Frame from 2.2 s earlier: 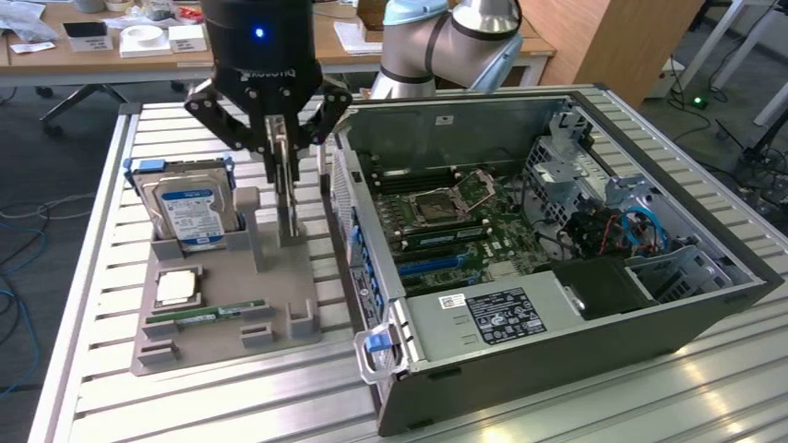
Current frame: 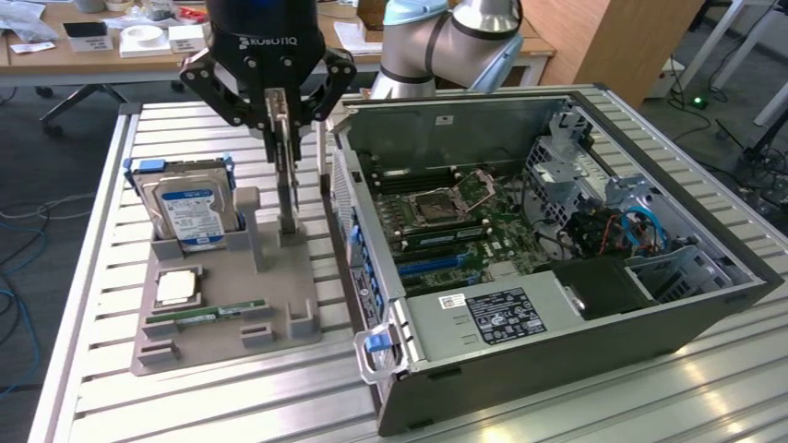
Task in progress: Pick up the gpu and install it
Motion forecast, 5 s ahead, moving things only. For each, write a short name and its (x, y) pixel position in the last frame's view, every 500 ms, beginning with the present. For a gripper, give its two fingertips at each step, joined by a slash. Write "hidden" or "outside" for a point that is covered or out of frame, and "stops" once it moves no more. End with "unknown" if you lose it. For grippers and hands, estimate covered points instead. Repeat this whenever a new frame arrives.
graphics card with black heatsink: (282, 156) (287, 151) (295, 150) (303, 148) (313, 146) (324, 145) (335, 144) (348, 143) (362, 142) (376, 140) (390, 139)
gripper: (294, 159)/(276, 161) (299, 158)/(281, 159) (304, 157)/(286, 158) (313, 156)/(295, 157) (322, 155)/(304, 156) (330, 154)/(312, 155) (341, 152)/(324, 153) (353, 151)/(336, 152) (365, 149)/(348, 150) (378, 147)/(362, 148) (392, 146)/(375, 147)

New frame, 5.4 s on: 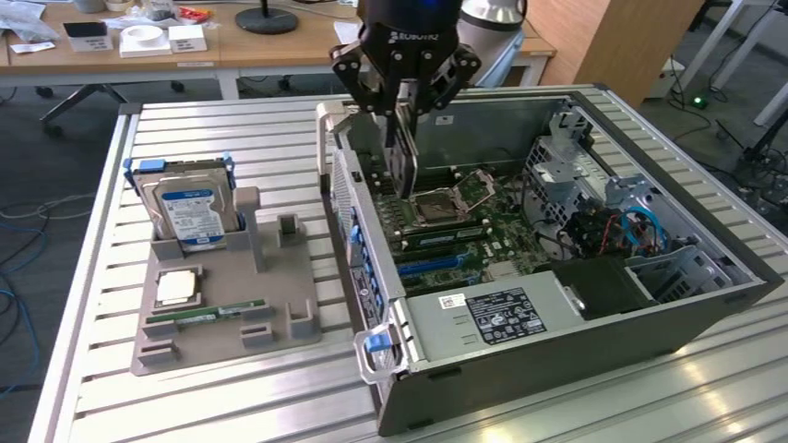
graphics card with black heatsink: (401, 138) (415, 137) (429, 135) (441, 133) (451, 132) (468, 129) (486, 127) (498, 124) (508, 122) (517, 121) (524, 119)
gripper: (402, 144)/(386, 145) (415, 143)/(400, 144) (430, 141)/(414, 142) (442, 139)/(428, 140) (452, 138)/(438, 139) (476, 135)/(461, 136) (489, 133)/(475, 134) (501, 132)/(487, 132) (511, 130)/(498, 131) (523, 128)/(510, 129) (536, 127)/(522, 128)

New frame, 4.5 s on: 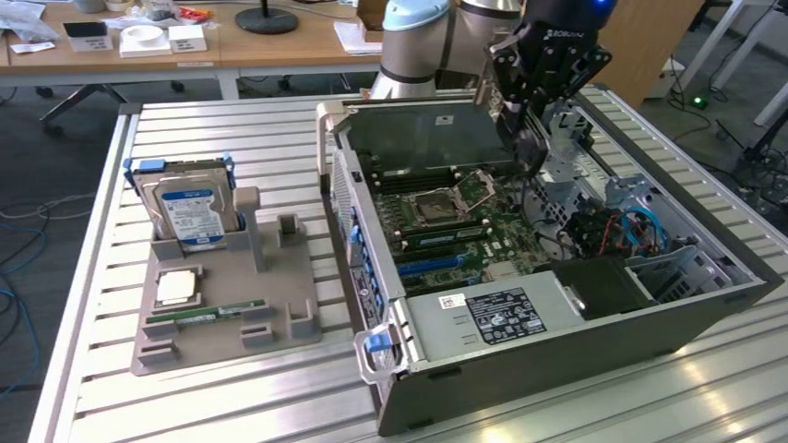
graphics card with black heatsink: (517, 121) (524, 119) (531, 117) (538, 116) (544, 114) (551, 113) (556, 112) stops
gripper: (523, 128)/(510, 129) (536, 127)/(522, 128) (547, 125)/(534, 126) (554, 124)/(542, 125) (555, 124)/(542, 125) (564, 124)/(551, 125) (570, 124)/(558, 124) stops

